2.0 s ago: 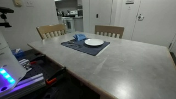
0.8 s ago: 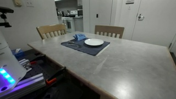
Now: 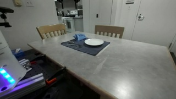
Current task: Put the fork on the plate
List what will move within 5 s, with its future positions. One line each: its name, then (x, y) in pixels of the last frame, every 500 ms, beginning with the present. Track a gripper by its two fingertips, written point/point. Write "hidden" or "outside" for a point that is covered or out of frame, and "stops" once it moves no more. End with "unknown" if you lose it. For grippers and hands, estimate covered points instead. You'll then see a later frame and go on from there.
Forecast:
gripper: (76, 8)/(64, 9) (76, 11)/(64, 11) (75, 15)/(64, 15) (78, 23)/(68, 24) (77, 30)/(68, 31) (76, 31)/(67, 32) (74, 36)/(65, 37) (74, 41)/(66, 41) (73, 44)/(66, 45) stops

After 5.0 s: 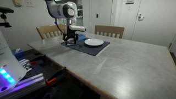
silver fork: (74, 45) (74, 45) (74, 45) (74, 45) (76, 45) (77, 44) (79, 43) (81, 40) (82, 40) (84, 40) (90, 39)
gripper: (75, 44)/(67, 45) (75, 44)/(67, 45) (75, 44)/(69, 45) (74, 45)/(72, 45) (73, 45)/(72, 45) (74, 45)/(74, 45) (77, 43)/(77, 43) (80, 40)/(80, 40) (80, 40)/(80, 40) (83, 40)/(82, 40) (86, 40)/(86, 40)

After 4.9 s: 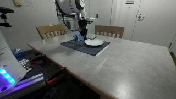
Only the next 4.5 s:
silver fork: (89, 39) (92, 41) (92, 41) (91, 42) (91, 42) (91, 42) (91, 42) (91, 42) stops
gripper: (86, 39)/(85, 40) (88, 41)/(88, 42) (87, 41)/(88, 41) (87, 42)/(87, 42) (87, 42)/(87, 42) (87, 42)/(87, 43) (87, 43)/(88, 43) (87, 44)/(88, 44) (87, 42)/(90, 43) (89, 40)/(92, 41)

